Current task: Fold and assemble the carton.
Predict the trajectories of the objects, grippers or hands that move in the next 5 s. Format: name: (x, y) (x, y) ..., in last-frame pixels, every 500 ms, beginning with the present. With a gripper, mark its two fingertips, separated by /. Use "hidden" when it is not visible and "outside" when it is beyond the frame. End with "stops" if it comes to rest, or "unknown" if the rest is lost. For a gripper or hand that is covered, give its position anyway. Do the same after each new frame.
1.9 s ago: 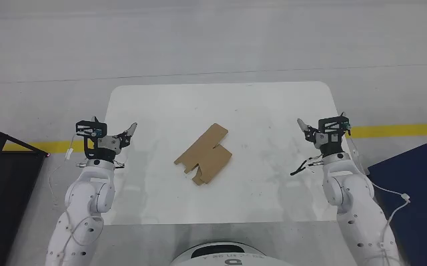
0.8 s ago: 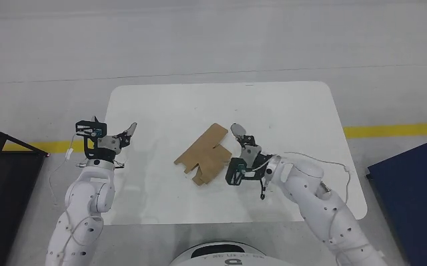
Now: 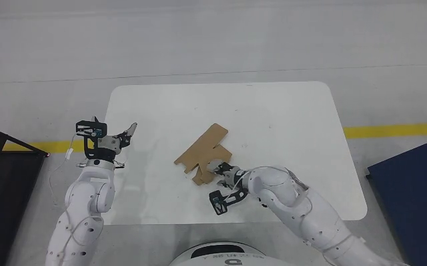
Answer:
brown cardboard carton: (205, 154) (203, 147) (250, 89) (269, 61) (268, 57) (265, 54) (263, 52) (237, 61) (211, 70) (209, 67) (221, 60)
robot's right gripper: (219, 184)/(208, 162) (213, 154)/(212, 153) (257, 99)/(257, 98) (260, 83)/(260, 83) (264, 84)/(264, 84) (240, 82)/(241, 82) (266, 80)/(266, 79) (272, 82)/(272, 82) (226, 90)/(227, 90) (221, 90)/(221, 90) (232, 82)/(233, 82)

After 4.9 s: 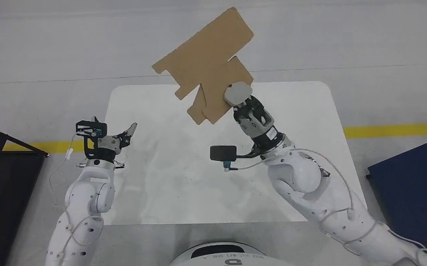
brown cardboard carton: (207, 65) (276, 41) (272, 49) (258, 64) (244, 82) (246, 84) (238, 82) (230, 84) (220, 90) (223, 126) (212, 124)
robot's left gripper: (94, 118)/(138, 124) (94, 118)/(138, 124) (95, 119)/(139, 124) (180, 118)/(175, 117) (211, 121)/(190, 113) (228, 122)/(223, 128) (229, 118)/(228, 122) (225, 112)/(225, 115) (218, 111)/(218, 111) (208, 137)/(208, 137) (202, 127)/(202, 127)
robot's right gripper: (228, 86)/(228, 86) (273, 69)/(274, 69) (279, 67)/(280, 67) (251, 92)/(251, 91) (251, 106)/(251, 106) (253, 105)/(253, 105) (244, 104)/(244, 104) (236, 105)/(236, 105) (242, 106)/(241, 103) (267, 108)/(272, 89) (234, 106)/(237, 90)

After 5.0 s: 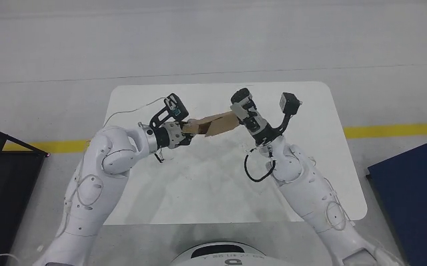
brown cardboard carton: (212, 124) (206, 110) (198, 104) (200, 112) (204, 124) (199, 131) (188, 135) (181, 137) (193, 129) (198, 119) (202, 126)
robot's left gripper: (202, 127)/(202, 127) (198, 109)/(198, 110) (187, 107)/(188, 107) (184, 123)/(184, 123) (191, 132)/(191, 132) (191, 139)/(191, 139) (188, 137)/(187, 138) (183, 135)/(183, 135) (182, 126)/(182, 127) (185, 114)/(185, 115) (192, 126)/(193, 127)
robot's right gripper: (234, 106)/(237, 90) (217, 117)/(219, 102) (254, 111)/(254, 92) (245, 124)/(242, 106) (267, 110)/(260, 95) (260, 112)/(242, 95) (243, 123)/(217, 108) (231, 136)/(208, 121) (259, 117)/(245, 101) (255, 101)/(265, 90) (262, 101)/(280, 92)

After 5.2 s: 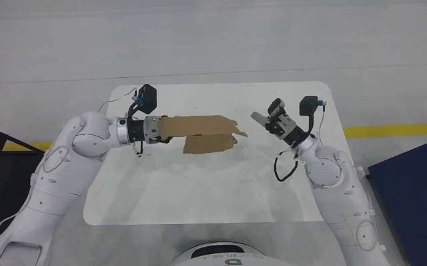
brown cardboard carton: (204, 132) (199, 131) (195, 130) (192, 130) (194, 131) (195, 131) (198, 136) (204, 140) (208, 136) (210, 133) (211, 131)
robot's left gripper: (191, 127)/(192, 127) (192, 125)/(192, 125) (189, 118)/(189, 118) (192, 119)/(192, 120) (195, 118)/(195, 118) (188, 115)/(188, 115) (196, 129)/(196, 129) (201, 139)/(201, 140) (200, 141)/(200, 141) (196, 140)/(196, 141) (195, 133)/(192, 145)
robot's right gripper: (252, 115)/(270, 101) (227, 136)/(242, 109) (220, 138)/(237, 109) (214, 138)/(233, 106) (215, 134)/(238, 100) (234, 128)/(261, 92) (227, 147)/(253, 105) (222, 143)/(249, 99) (223, 137)/(240, 107) (231, 125)/(231, 125) (230, 127)/(230, 127)

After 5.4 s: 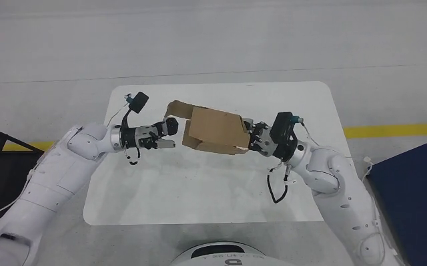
brown cardboard carton: (213, 129) (208, 138) (204, 148) (201, 146) (200, 146) (202, 146) (200, 152) (198, 156) (195, 151) (189, 138) (198, 140)
robot's left gripper: (178, 124)/(174, 146) (173, 123)/(171, 159) (177, 123)/(175, 161) (181, 133)/(176, 170) (182, 139)/(173, 169) (191, 152)/(179, 181) (195, 153)/(183, 182) (194, 161)/(188, 183) (195, 164)/(194, 166) (187, 143)/(187, 143) (187, 141)/(187, 141)
robot's right gripper: (233, 125)/(234, 124) (231, 136)/(231, 136) (224, 145)/(224, 144) (221, 149)/(221, 148) (220, 148)/(220, 148) (222, 146)/(222, 146) (220, 152)/(220, 151) (218, 152)/(218, 152) (219, 153)/(219, 153) (232, 152)/(228, 139) (248, 143)/(240, 128)

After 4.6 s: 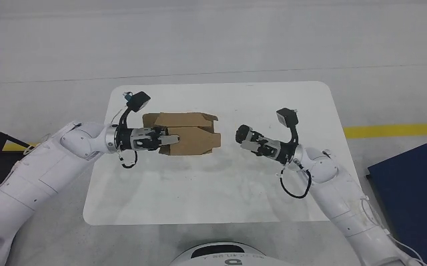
brown cardboard carton: (185, 134) (201, 141) (179, 129) (195, 139) (197, 145) (195, 146) (194, 141) (193, 137) (193, 139) (195, 138) (197, 139)
robot's left gripper: (182, 138)/(182, 139) (192, 139)/(192, 139) (168, 122)/(168, 122) (188, 136)/(188, 136) (192, 136)/(192, 135) (192, 135)/(192, 135) (186, 129)/(186, 129) (184, 127)/(184, 127) (188, 130)/(188, 130) (189, 129)/(189, 129) (191, 132)/(191, 131)
robot's right gripper: (244, 145)/(236, 131) (246, 140)/(242, 125) (241, 135)/(248, 121) (229, 129)/(239, 116) (217, 138)/(227, 121) (198, 149)/(212, 128) (221, 133)/(234, 114) (230, 134)/(242, 117) (206, 148)/(218, 123) (226, 133)/(239, 112) (220, 143)/(233, 112)

